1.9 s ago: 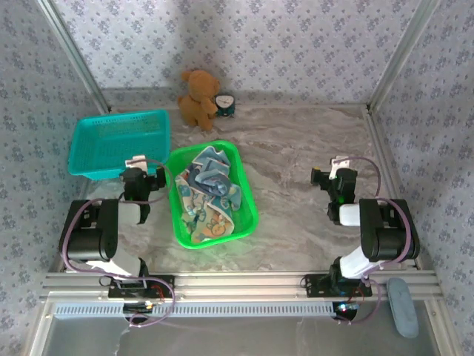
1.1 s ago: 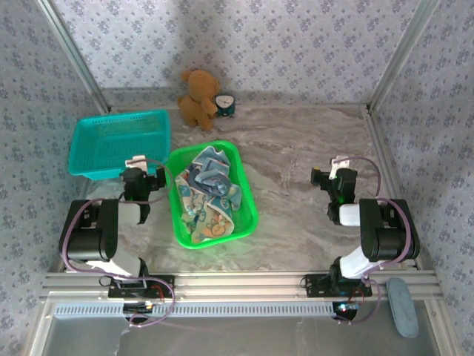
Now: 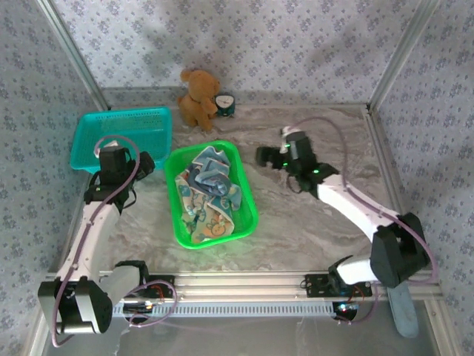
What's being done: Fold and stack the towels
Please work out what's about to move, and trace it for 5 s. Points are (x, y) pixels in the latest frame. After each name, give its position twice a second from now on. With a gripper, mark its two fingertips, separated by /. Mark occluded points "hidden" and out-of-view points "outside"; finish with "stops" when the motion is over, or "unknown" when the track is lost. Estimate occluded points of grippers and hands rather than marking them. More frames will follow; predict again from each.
green plastic basket: (210, 194) (210, 194) (214, 193) (234, 187) (254, 181) (281, 170) (325, 142) (335, 136) stops
blue HELLO towel: (210, 174) (210, 174) (213, 173) (227, 171) (241, 168) (262, 160) (304, 132) (315, 126) stops
cream cartoon-print towel: (207, 205) (207, 206) (212, 205) (236, 200) (261, 195) (289, 184) (327, 155) (339, 146) stops
robot's left gripper: (120, 174)/(144, 159) (123, 184)/(146, 169) (123, 184)/(147, 169) (124, 184)/(148, 169) (124, 185)/(147, 171) (122, 185)/(146, 171) (123, 186)/(147, 172) stops
robot's right gripper: (261, 151)/(285, 152) (198, 211)/(214, 201) (230, 221)/(247, 214) (285, 178)/(304, 176) (250, 195)/(267, 198) (286, 182)/(301, 189) (327, 153)/(343, 160) (334, 146)/(351, 153) (319, 124)/(335, 131) (324, 133)/(328, 134) (339, 98)/(340, 98)

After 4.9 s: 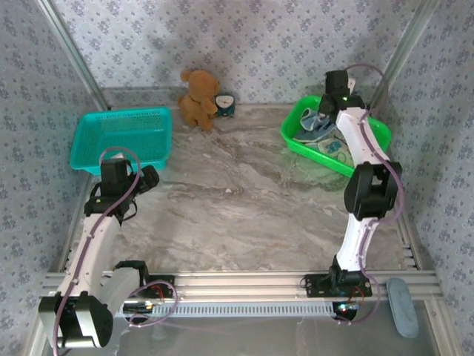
blue HELLO towel: (316, 125) (324, 114) (295, 133) (267, 152) (244, 167) (245, 167) (245, 166) (245, 166) (243, 167) (248, 170) (250, 170)
robot's left gripper: (126, 186)/(150, 173) (128, 185)/(152, 172) (127, 183)/(151, 170) (126, 182)/(151, 170) (141, 184)/(164, 173) (145, 185)/(169, 174) (155, 186)/(179, 176) (160, 188)/(183, 180) (164, 190)/(188, 181) (208, 197)/(225, 193) (245, 207)/(255, 206)
robot's right gripper: (336, 109)/(336, 109) (327, 62)/(328, 62) (254, 82)/(255, 82) (240, 123)/(241, 123) (253, 145)/(265, 147) (232, 198)/(242, 196) (225, 208)/(236, 204) (227, 204)/(228, 204) (239, 181)/(239, 181) (281, 175)/(281, 175) (287, 178)/(287, 178)

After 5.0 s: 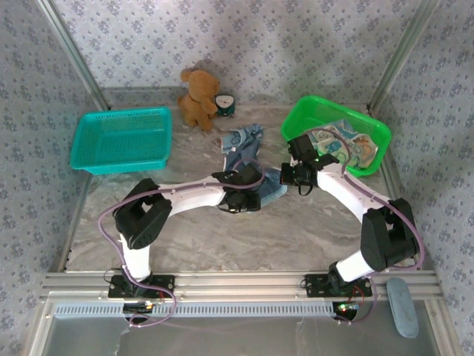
blue HELLO towel: (250, 170) (250, 170) (245, 163) (239, 153) (233, 144) (224, 139) (221, 133) (220, 133) (227, 150) (228, 171) (223, 181)
robot's left gripper: (245, 207)/(255, 206) (244, 209)/(252, 208) (236, 205)/(236, 205) (210, 154)/(211, 154) (199, 125)/(200, 125) (190, 116)/(191, 116) (193, 95)/(193, 95) (192, 96)/(192, 96) (195, 104)/(196, 104) (190, 119)/(191, 119) (191, 114)/(192, 114)
robot's right gripper: (287, 178)/(287, 178) (288, 180)/(288, 180) (286, 179)/(287, 179) (276, 164)/(277, 164) (270, 126)/(270, 126) (256, 123)/(257, 123) (258, 98)/(258, 98) (257, 97)/(257, 97) (252, 102)/(252, 102) (266, 125)/(267, 125) (259, 113)/(260, 113)

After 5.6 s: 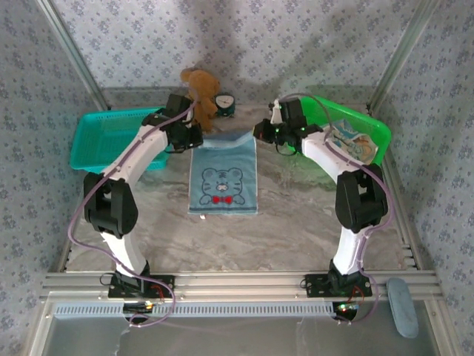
blue HELLO towel: (224, 176) (223, 180) (223, 183) (223, 185) (223, 186) (223, 187) stops
robot's left gripper: (198, 142)/(198, 142) (192, 170)/(192, 170) (189, 183)/(190, 183) (192, 192)/(192, 191) (191, 191)/(191, 191) (189, 203)/(190, 203) (192, 210)/(192, 209) (185, 215)/(194, 212) (192, 199)/(195, 198) (191, 216)/(192, 215) (195, 203)/(196, 203)
robot's right gripper: (254, 132)/(254, 132) (250, 170)/(250, 170) (249, 183)/(249, 183) (252, 190)/(253, 190) (252, 191)/(252, 192) (252, 202)/(252, 202) (254, 210)/(254, 210) (252, 210)/(260, 211) (252, 202)/(255, 202) (254, 214)/(256, 214) (250, 205)/(253, 205)

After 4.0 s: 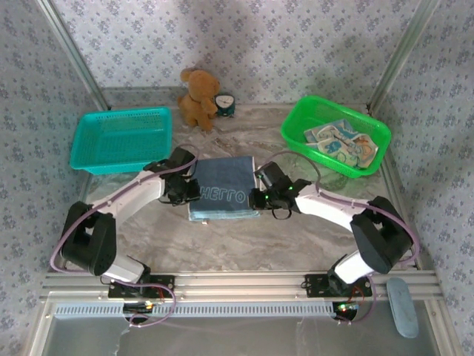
blue HELLO towel: (223, 188) (223, 189) (224, 190) (226, 195) (232, 206) stops
robot's left gripper: (193, 199)/(196, 199) (191, 216)/(192, 216) (195, 201)/(196, 201) (202, 194)/(202, 194) (210, 212)/(210, 212) (205, 189)/(205, 189) (198, 188)/(199, 188) (197, 185)/(198, 185) (193, 178)/(198, 177) (194, 183)/(199, 182) (197, 181)/(198, 181)
robot's right gripper: (251, 202)/(254, 202) (254, 214)/(256, 214) (248, 202)/(251, 202) (247, 193)/(249, 193) (261, 213)/(263, 212) (259, 191)/(260, 191) (261, 176)/(261, 176) (263, 176)/(264, 176) (258, 168)/(265, 168) (259, 173)/(266, 173) (260, 173)/(260, 173)

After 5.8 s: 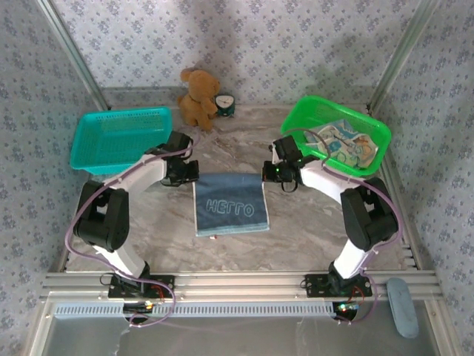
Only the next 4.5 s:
blue HELLO towel: (230, 204) (231, 210) (231, 213) (231, 213) (231, 213) (231, 214) (231, 217) (230, 220) stops
robot's left gripper: (193, 178)/(194, 178) (191, 205)/(201, 204) (191, 209)/(200, 207) (193, 213)/(199, 211) (197, 213)/(197, 213) (194, 210)/(194, 210) (190, 213)/(191, 213) (193, 230)/(194, 229) (196, 239)/(196, 238) (192, 230)/(204, 224)
robot's right gripper: (265, 174)/(265, 174) (263, 202)/(270, 202) (261, 201)/(269, 201) (261, 204)/(268, 205) (264, 205)/(265, 205) (264, 201)/(264, 201) (262, 207)/(262, 207) (266, 217)/(266, 217) (267, 224)/(268, 224) (263, 216)/(269, 215)

